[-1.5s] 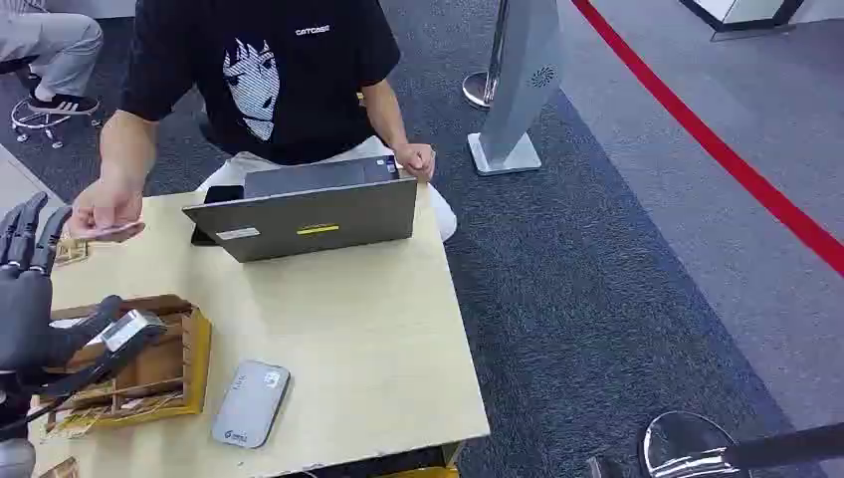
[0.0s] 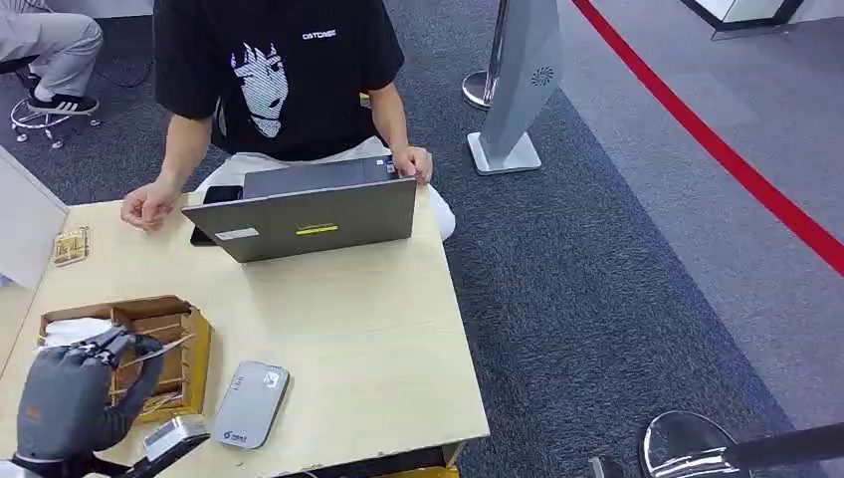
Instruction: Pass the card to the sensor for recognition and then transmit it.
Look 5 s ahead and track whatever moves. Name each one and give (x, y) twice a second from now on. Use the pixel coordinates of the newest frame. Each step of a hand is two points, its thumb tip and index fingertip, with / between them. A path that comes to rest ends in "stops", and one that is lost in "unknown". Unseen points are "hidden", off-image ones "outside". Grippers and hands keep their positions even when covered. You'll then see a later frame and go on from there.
white ID card: (157, 351) (194, 385) (218, 413) (174, 346) (113, 256) (119, 246) (125, 236) (129, 228) stops
left robot hand: (154, 351)/(150, 341) (195, 386)/(190, 373) (217, 408)/(213, 392) (172, 345)/(166, 329) (112, 261)/(104, 247) (140, 330)/(133, 291) (169, 398)/(162, 335) (186, 453)/(180, 370) (161, 452)/(156, 370) (133, 439)/(130, 356) (140, 440)/(138, 356)
human hand on the left: (148, 218)/(142, 227) (151, 218)/(146, 227) (154, 218)/(147, 227) (126, 248)/(129, 256) (90, 287)/(105, 293) (103, 263)/(108, 271) (116, 240)/(110, 248) (127, 222)/(112, 230) stops

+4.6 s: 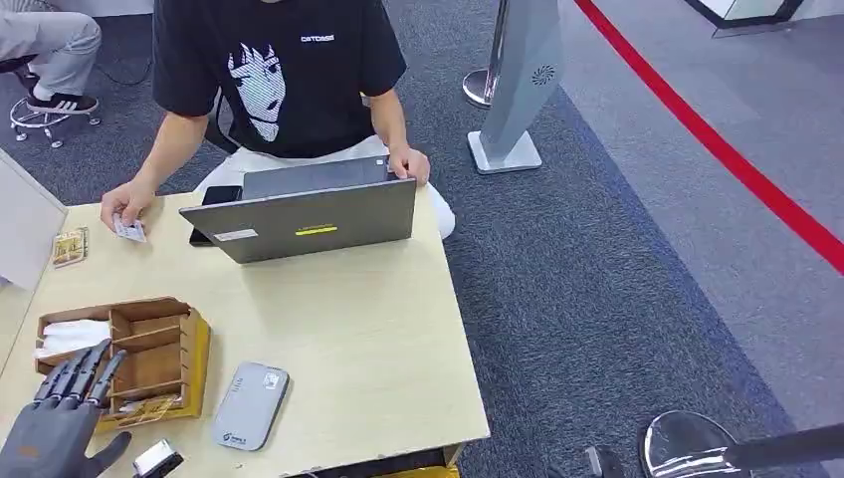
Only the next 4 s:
white ID card: (129, 228) (129, 228) (136, 231) (144, 234) stops
yellow patterned card: (149, 405) (142, 409) (145, 396) (148, 383) (119, 335) (91, 287) (65, 247) (57, 250) (57, 252)
left robot hand: (128, 436)/(124, 353) (142, 441)/(141, 357) (139, 417)/(137, 368) (136, 392)/(133, 379) (108, 366)/(87, 356) (80, 339)/(40, 333) (58, 318)/(3, 314) outside outside
human hand on the left: (127, 222)/(112, 230) (127, 222)/(112, 230) (132, 226)/(119, 236) (137, 230)/(125, 243) (114, 230)/(101, 246) (90, 230)/(77, 249) (66, 232)/(53, 248) (53, 254)/(38, 256) (58, 265)/(44, 267)
bystander's hand: outside (46, 55)/(41, 62) (49, 65)/(43, 71) (53, 74)/(45, 81) (48, 76)/(41, 82) stops

